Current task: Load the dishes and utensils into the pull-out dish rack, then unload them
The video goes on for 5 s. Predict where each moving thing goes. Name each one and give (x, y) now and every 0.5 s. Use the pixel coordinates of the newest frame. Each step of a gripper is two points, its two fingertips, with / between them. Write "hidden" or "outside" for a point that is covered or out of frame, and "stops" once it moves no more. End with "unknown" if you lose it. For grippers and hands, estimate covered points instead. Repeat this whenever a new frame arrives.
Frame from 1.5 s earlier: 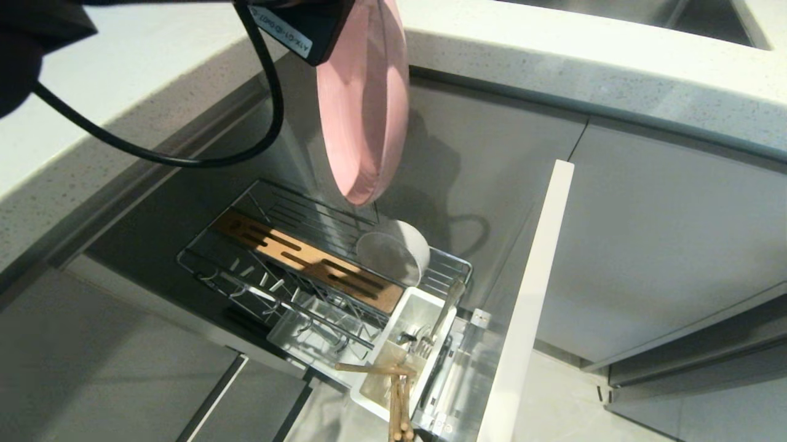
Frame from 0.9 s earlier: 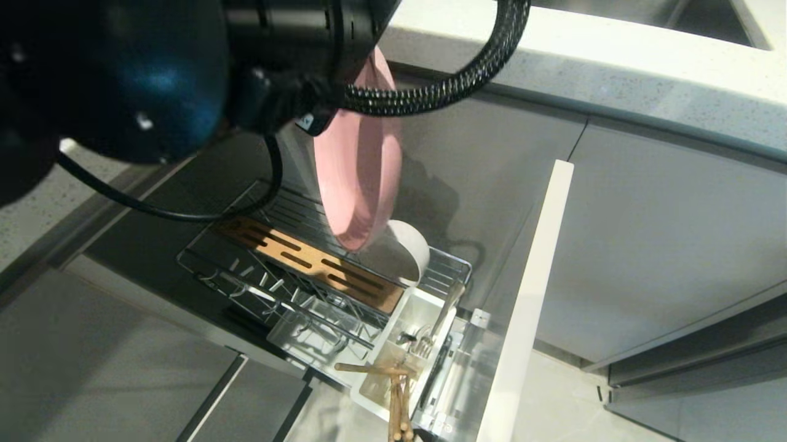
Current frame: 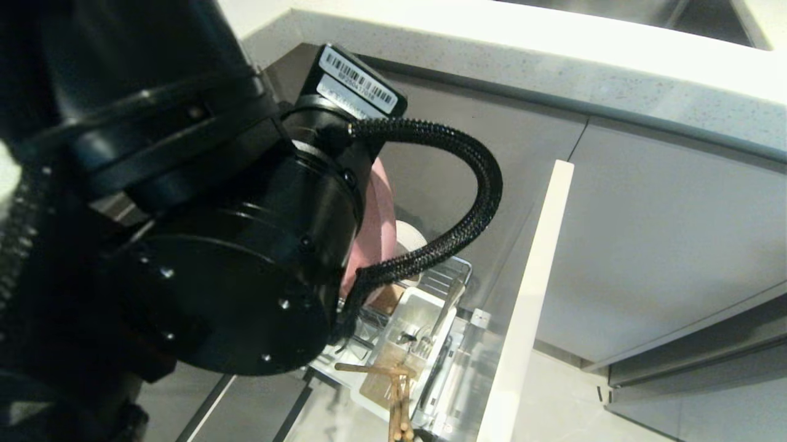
pink plate: (359, 226) (346, 228) (332, 230) (324, 234) (327, 244) (330, 255) (337, 260) (337, 272) (333, 275) (331, 275) (321, 279)
robot's left gripper: (357, 117)/(358, 115) (356, 132)/(358, 130) (333, 130)/(335, 129) (321, 137)/(322, 135) (318, 168)/(319, 166) (319, 172)/(320, 170) (321, 177)/(322, 175) (319, 191)/(320, 189) (313, 200)/(314, 198) (313, 211)/(313, 209) (308, 225)/(315, 199)

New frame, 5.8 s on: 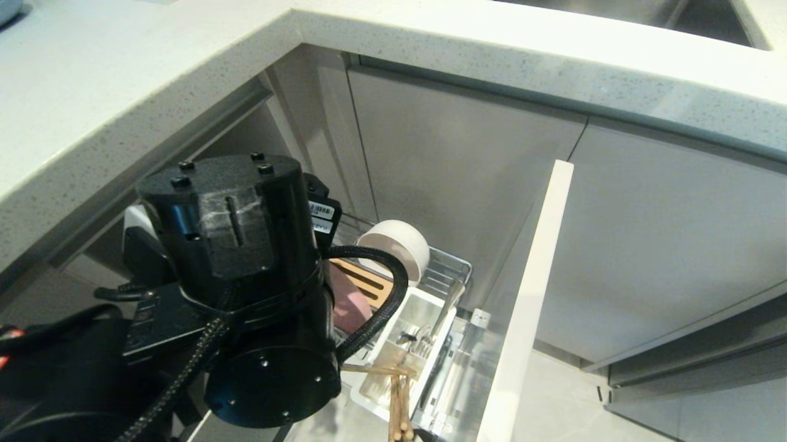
robot's left gripper: (288, 251)/(315, 181) (281, 258)/(315, 181) (276, 273)/(320, 198) (264, 254)/(291, 218) (246, 205)/(247, 204) (207, 106)/(208, 105) (89, 27)/(91, 26) outside outside outside outside

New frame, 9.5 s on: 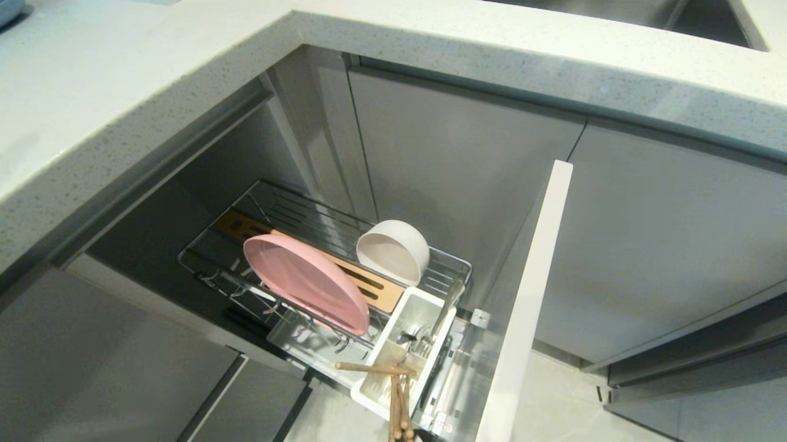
robot's left gripper: outside outside outside outside (277, 59)/(278, 58) (312, 168)/(314, 167) (287, 210)/(299, 205) (245, 287)/(316, 264) (242, 331)/(331, 296) (259, 327)/(349, 289) (267, 320)/(351, 279)

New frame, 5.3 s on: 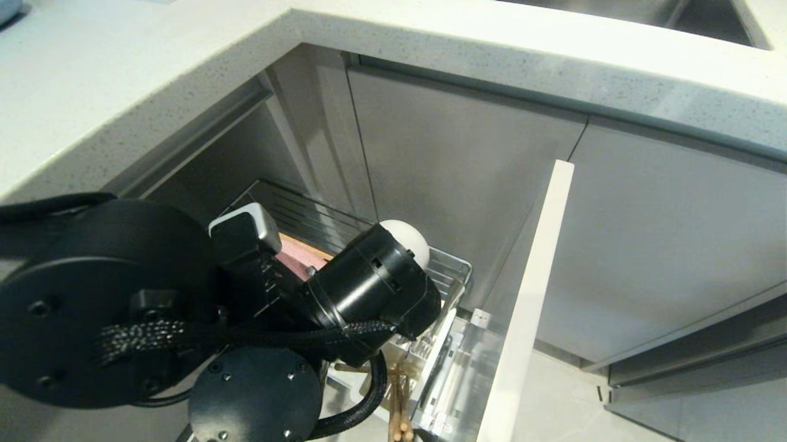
pink plate: (306, 285) hidden hidden (288, 236) (292, 199) (296, 163) (295, 130) (286, 104) (290, 61) (268, 43) (233, 9)
robot's left gripper: (278, 316)/(348, 282) (311, 299)/(321, 295) (318, 286)/(327, 282) (359, 234)/(362, 233) (388, 175)/(391, 174) (384, 117)/(388, 115) (348, 80)/(353, 78) (333, 51)/(339, 51) (358, 16)/(363, 16) (323, 12)/(328, 12) outside

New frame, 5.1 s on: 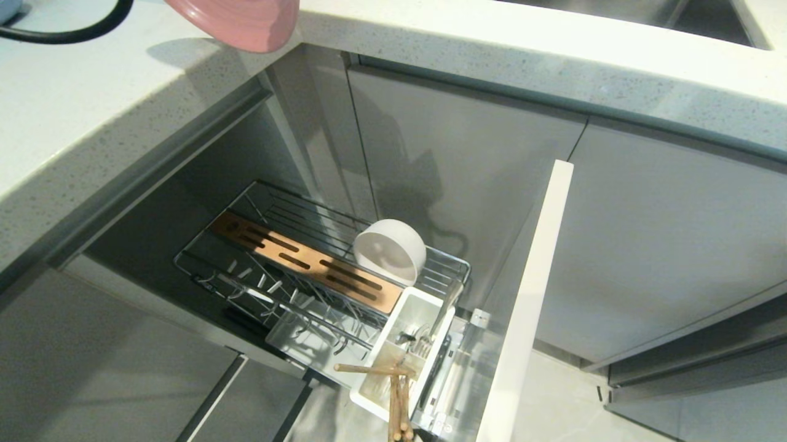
pink plate: (224, 0) (239, 0) hidden (191, 0) hidden hidden hidden hidden hidden hidden hidden

